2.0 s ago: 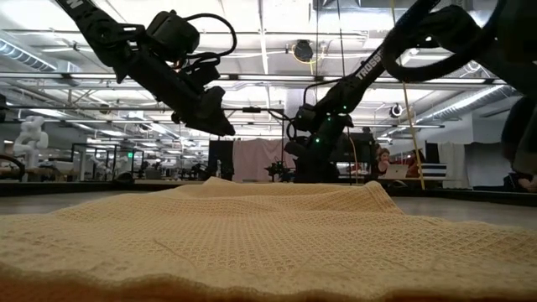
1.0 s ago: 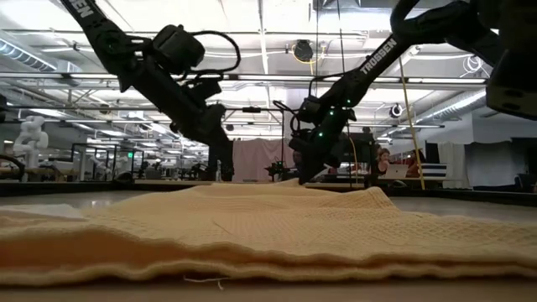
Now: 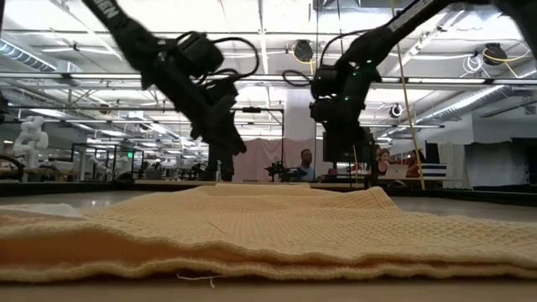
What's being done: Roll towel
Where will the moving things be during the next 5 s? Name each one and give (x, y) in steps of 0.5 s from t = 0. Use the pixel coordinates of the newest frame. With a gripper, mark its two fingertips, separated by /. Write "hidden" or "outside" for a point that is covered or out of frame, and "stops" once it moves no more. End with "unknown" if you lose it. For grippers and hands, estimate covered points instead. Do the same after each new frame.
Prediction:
yellow waffle towel: (270, 230) (270, 230) (270, 230) (270, 230) (267, 231) (263, 234) (267, 239) (268, 240) (268, 241) (269, 241) (274, 242)
robot's left gripper: (237, 153)/(244, 150) (255, 141)/(259, 141) (277, 179)/(278, 181) (294, 176)/(296, 178) (293, 194)/(296, 198) (298, 160)/(300, 163) (301, 181)/(300, 186) (298, 186)/(300, 193) (301, 187)/(301, 189) (304, 198)/(306, 200) (306, 151)/(308, 150)
robot's right gripper: (328, 159)/(332, 162) (360, 166)/(360, 172) (362, 143)/(356, 150) (353, 175)/(345, 179) (338, 224)/(338, 223) (354, 243)/(354, 243) (360, 236)/(360, 236) (371, 242)/(371, 242) (375, 245)/(375, 245) (390, 250)/(390, 250) (398, 216)/(398, 216)

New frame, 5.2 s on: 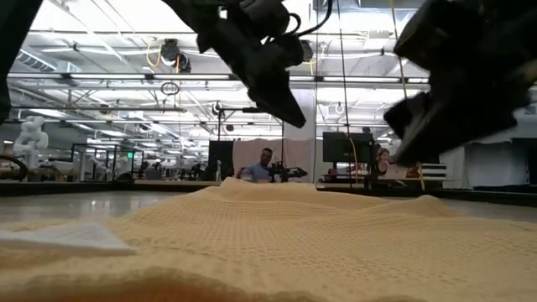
robot's left gripper: (300, 127)/(301, 124) (273, 162)/(272, 157) (203, 218)/(199, 215) (205, 183)/(196, 178) (252, 134)/(251, 136) (232, 178)/(232, 180) (233, 178)/(234, 181) (241, 164)/(242, 164) (250, 177)/(251, 177) (237, 190)/(240, 191) (247, 158)/(248, 158)
robot's right gripper: (398, 164)/(398, 164) (331, 161)/(331, 161) (322, 204)/(322, 204) (316, 173)/(316, 173) (322, 161)/(322, 161) (360, 192)/(360, 192) (360, 231)/(360, 231) (338, 185)/(338, 185) (351, 157)/(351, 157) (347, 216)/(347, 216) (340, 156)/(340, 156)

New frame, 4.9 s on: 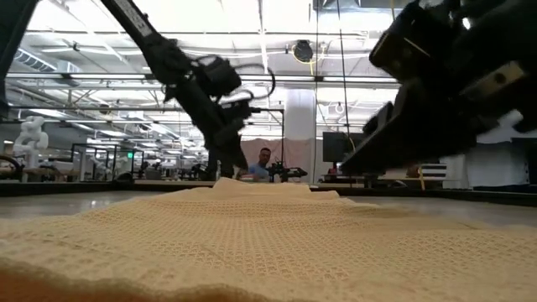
yellow waffle towel: (268, 241) (268, 241) (268, 241) (279, 236) (289, 232) (288, 231) (284, 232) (284, 232) (282, 229) (274, 226) (265, 231)
robot's left gripper: (244, 168)/(246, 168) (247, 160)/(248, 160) (227, 179)/(227, 179) (216, 188)/(217, 189) (217, 187)/(218, 188) (218, 190)/(220, 190) (233, 163)/(233, 162) (220, 181)/(218, 180) (191, 205)/(190, 205) (188, 207)/(187, 208) (189, 187)/(189, 187)
robot's right gripper: (342, 171)/(342, 171) (307, 143)/(307, 143) (314, 158)/(314, 158) (309, 195)/(309, 195) (307, 199)/(307, 199) (306, 198)/(306, 198) (325, 160)/(325, 160) (345, 180)/(345, 180) (376, 194)/(376, 194) (396, 217)/(396, 217) (398, 226)/(398, 226)

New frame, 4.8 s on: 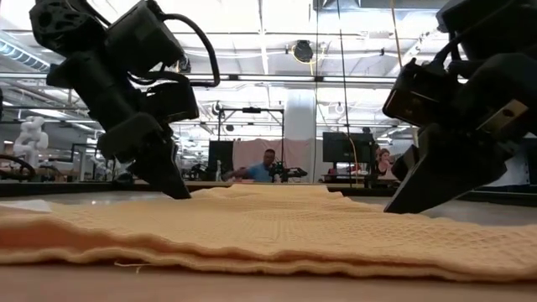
yellow waffle towel: (263, 228) (267, 235) (268, 238) (270, 238) (275, 238) stops
robot's left gripper: (187, 200)/(187, 201) (171, 184)/(169, 184) (177, 157)/(175, 155) (218, 151)/(216, 149) (219, 213)/(218, 213) (232, 151)/(230, 146) (244, 83)/(219, 42) (202, 62)/(158, 28) (269, 93)/(263, 83) (276, 92)/(273, 80) (276, 94)/(274, 83)
robot's right gripper: (397, 227)/(397, 227) (438, 213)/(438, 213) (428, 169)/(428, 169) (407, 209)/(407, 209) (411, 228)/(411, 228) outside outside outside outside outside outside

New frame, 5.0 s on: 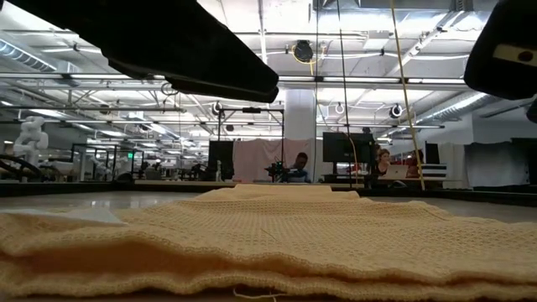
yellow waffle towel: (277, 237) (280, 231) (283, 225) (285, 217) (282, 213) (279, 213) (279, 212) (279, 210) (280, 208) (281, 207) (285, 206)
robot's left gripper: (276, 94)/(274, 83) (276, 94)/(274, 83) (297, 39)/(301, 16) (314, 10)/outside (390, 46)/outside (364, 116)/(409, 99) (397, 119)/(399, 118) (416, 108)/(418, 107) (425, 103)/(427, 102) (426, 104)/(428, 103) (381, 96)/(423, 74)
robot's right gripper: outside outside outside (498, 88)/(497, 88) (408, 84)/(408, 84) (393, 82)/(393, 83) (390, 81)/(388, 83) (485, 78)/(412, 89) (443, 67)/(395, 71) (433, 65)/(419, 67) (453, 63)/(451, 63)

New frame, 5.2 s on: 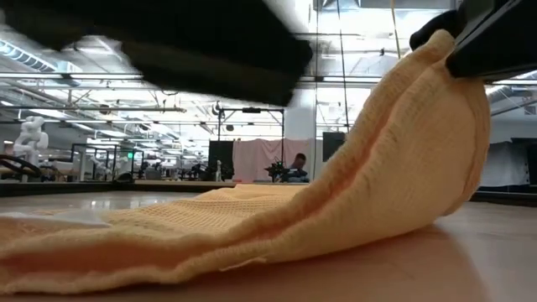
yellow waffle towel: (287, 206) (287, 208) (287, 208) (287, 208) (298, 202) (300, 176) (304, 149) (314, 186) (324, 223) stops
robot's left gripper: (298, 98)/(318, 68) (14, 123)/outside (79, 198)/outside (79, 236)/outside (66, 251)/(58, 256) (71, 177)/(67, 179) (59, 15)/(52, 12) (166, 138)/(163, 137) (169, 223)/(168, 224) (167, 230)/(166, 231) (174, 211)/(173, 212)
robot's right gripper: (443, 70)/(443, 70) (437, 77)/(436, 78) (437, 77)/(436, 77) (437, 77)/(437, 77) (466, 71)/(466, 72) outside outside outside outside outside outside

